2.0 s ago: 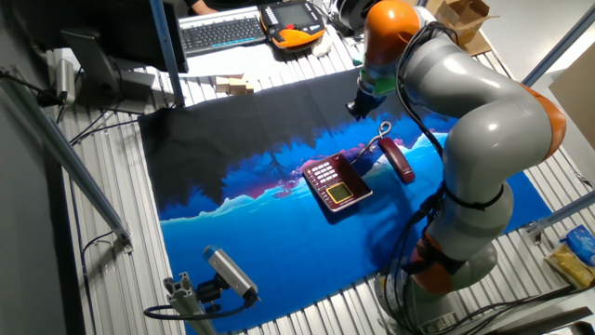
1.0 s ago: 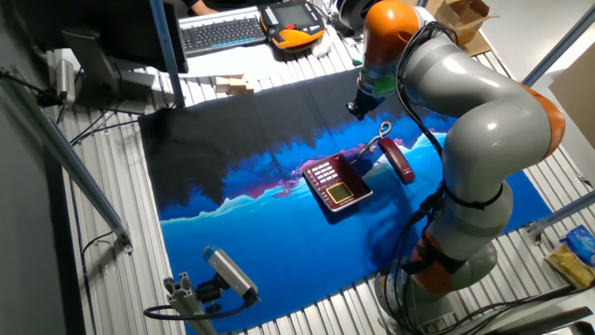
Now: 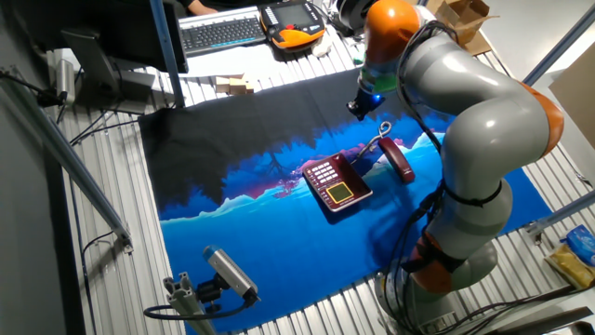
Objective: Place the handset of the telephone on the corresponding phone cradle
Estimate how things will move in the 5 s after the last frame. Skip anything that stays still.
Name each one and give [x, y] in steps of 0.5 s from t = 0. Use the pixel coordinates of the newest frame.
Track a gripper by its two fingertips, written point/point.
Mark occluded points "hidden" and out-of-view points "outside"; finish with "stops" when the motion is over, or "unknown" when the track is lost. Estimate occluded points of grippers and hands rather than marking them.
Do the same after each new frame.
gripper: [359, 117]/[359, 117] [359, 117]/[359, 117] [359, 117]/[359, 117] [359, 117]/[359, 117] [358, 117]/[363, 117] [366, 117]/[379, 114] [377, 122]/[392, 117] [384, 128]/[396, 124] [385, 135]/[397, 131] [384, 139]/[400, 133] [384, 139]/[401, 134]

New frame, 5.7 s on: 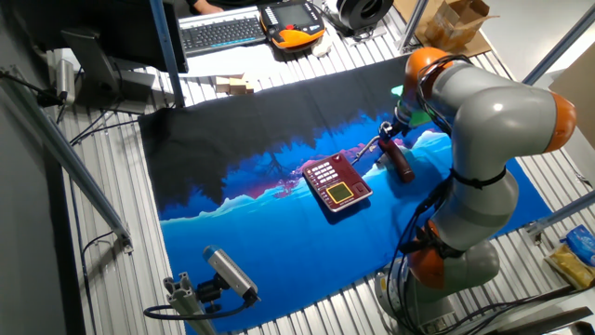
dark red telephone handset: [397, 159] [397, 159] [397, 159] [397, 159] [397, 159] [397, 159] [397, 159] [398, 158] [397, 153] [391, 146] [385, 149]
gripper: [384, 140]/[401, 134] [384, 140]/[401, 134] [385, 140]/[401, 134] [386, 141]/[399, 137] [386, 149]/[402, 142] [387, 153]/[402, 147] [387, 157]/[400, 151] [388, 157]/[398, 152] [387, 151]/[397, 147] [381, 145]/[392, 140] [375, 146]/[386, 142]

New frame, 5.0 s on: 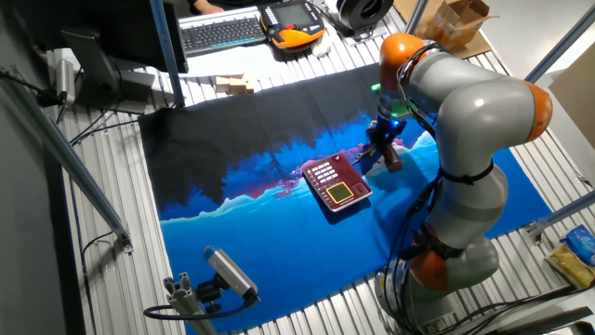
dark red telephone handset: [385, 149] [379, 153] [372, 157] [367, 162] [365, 164] [365, 164] [364, 164] [360, 168] [355, 171] stops
gripper: [375, 146]/[386, 142] [367, 151]/[378, 147] [363, 155]/[374, 151] [358, 159]/[369, 155] [356, 159]/[368, 156] [357, 159]/[368, 156] [354, 160]/[366, 157] [349, 165]/[361, 161] [347, 168]/[358, 164] stops

